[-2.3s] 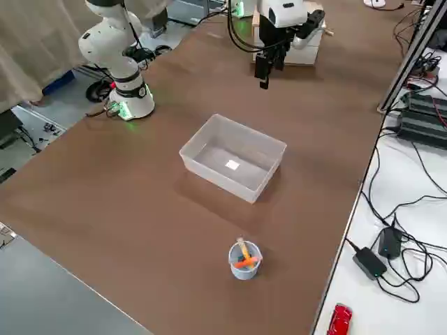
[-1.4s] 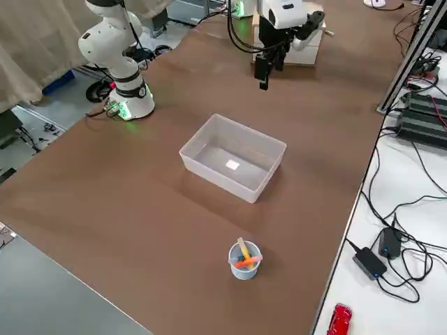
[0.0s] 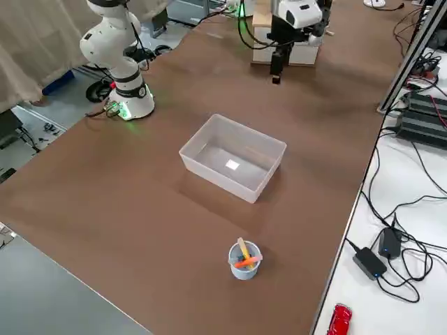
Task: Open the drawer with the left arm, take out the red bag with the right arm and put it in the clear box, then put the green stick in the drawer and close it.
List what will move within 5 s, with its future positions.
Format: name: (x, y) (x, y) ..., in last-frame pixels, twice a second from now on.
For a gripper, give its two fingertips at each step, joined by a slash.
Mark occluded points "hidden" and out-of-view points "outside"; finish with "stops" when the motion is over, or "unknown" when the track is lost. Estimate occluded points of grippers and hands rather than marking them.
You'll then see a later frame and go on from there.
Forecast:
white-fronted wooden drawer: (287, 31) (287, 31) (287, 31) (287, 31) (287, 31) (287, 31) (287, 31) (286, 35) (286, 39) (284, 42) (283, 44)
right gripper: (293, 24)/(293, 17) (290, 32)/(290, 25) (288, 40)/(288, 33) (286, 44)/(286, 37) (285, 45)/(285, 38) (285, 45)/(285, 38) (284, 43)/(284, 40) (284, 48)/(284, 45) (283, 52)/(283, 50) (281, 54)/(281, 51) (280, 56)/(280, 53)

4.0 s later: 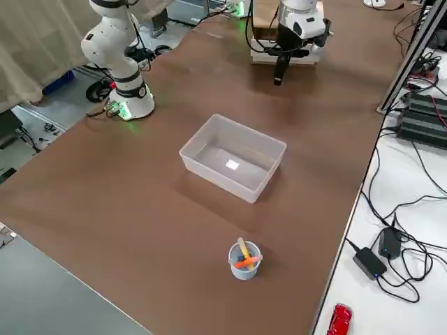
white-fronted wooden drawer: (286, 39) (284, 42) (283, 44) (281, 47) stops
left gripper: (277, 84)/(283, 67) (278, 85)/(283, 67) (278, 85)/(283, 67) (278, 85)/(283, 68) (277, 86)/(283, 68) (277, 86)/(283, 68) (277, 86)/(283, 68) (277, 86)/(282, 68) (278, 82)/(280, 65) (278, 78)/(277, 62) (288, 64)/(279, 53)
right gripper: (283, 52)/(283, 50) (281, 54)/(281, 51) (280, 56)/(280, 53) (278, 58)/(278, 55) (278, 58)/(278, 55) (278, 59)/(278, 54) (278, 59)/(279, 53) (281, 57)/(282, 50) (292, 48)/(293, 39) (303, 38)/(305, 29) outside

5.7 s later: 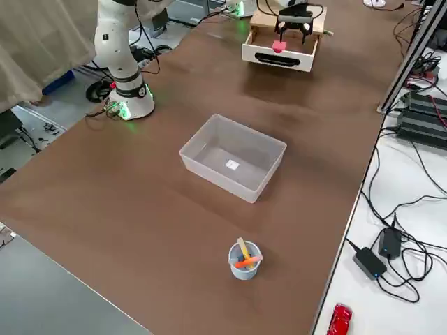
red cube-shaped bag: (279, 47) (279, 47) (279, 47) (278, 46) (281, 45) (279, 61) (273, 91) (267, 120) (260, 136) (253, 149) (248, 159)
pale green stick: (324, 31) (324, 31) (324, 31) (324, 31) (327, 27) (327, 21) (325, 14) (322, 8) (310, 16) (296, 26) (284, 35)
left gripper: (303, 43)/(281, 41) (295, 47)/(274, 44) (289, 49)/(270, 46) (287, 48)/(270, 46) (289, 45)/(274, 43) (284, 62)/(274, 58) (273, 92)/(271, 87) (262, 122)/(269, 115) (255, 139)/(263, 131) (249, 153)/(257, 144) (246, 161)/(253, 151)
right gripper: outside outside (325, 28)/(330, 21) (324, 31)/(328, 26) (327, 29)/(329, 25) (327, 23)/(329, 19) (324, 17)/(326, 12) (322, 10)/(323, 6) (310, 18)/(311, 13) (295, 28)/(297, 24) (283, 38)/(286, 34)

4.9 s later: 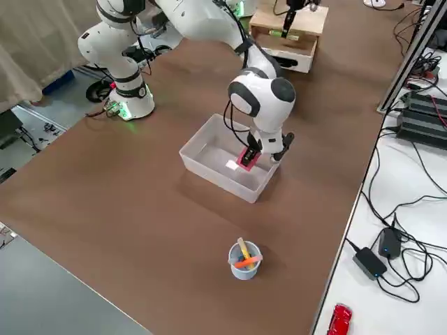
white-fronted wooden drawer: (280, 48) (280, 48) (280, 48) (280, 48) (280, 48) (280, 48) (280, 48) (280, 47) (281, 45) (284, 39) (287, 33)
pale green stick: (284, 35) hidden hidden hidden (281, 52) hidden hidden hidden hidden hidden hidden
left gripper: (244, 164)/(251, 154) (254, 149)/(260, 137) (263, 133)/(269, 119) (275, 111)/(277, 98) (285, 88)/(282, 78) (282, 77)/(278, 71) (279, 68)/(275, 65) (276, 63)/(272, 61) (273, 59)/(269, 58) (274, 52)/(270, 51) (275, 45)/(271, 44)
right gripper: (284, 37)/(286, 33) (282, 43)/(285, 38) (281, 49)/(284, 44) (284, 42)/(287, 35) (288, 31)/(291, 21) outside outside outside outside outside outside

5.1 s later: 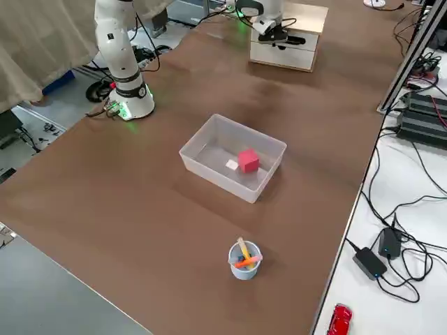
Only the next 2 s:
left gripper: (275, 44)/(271, 43) (276, 58)/(272, 53) (276, 71)/(273, 64) (271, 73)/(273, 63) (262, 68)/(272, 53)

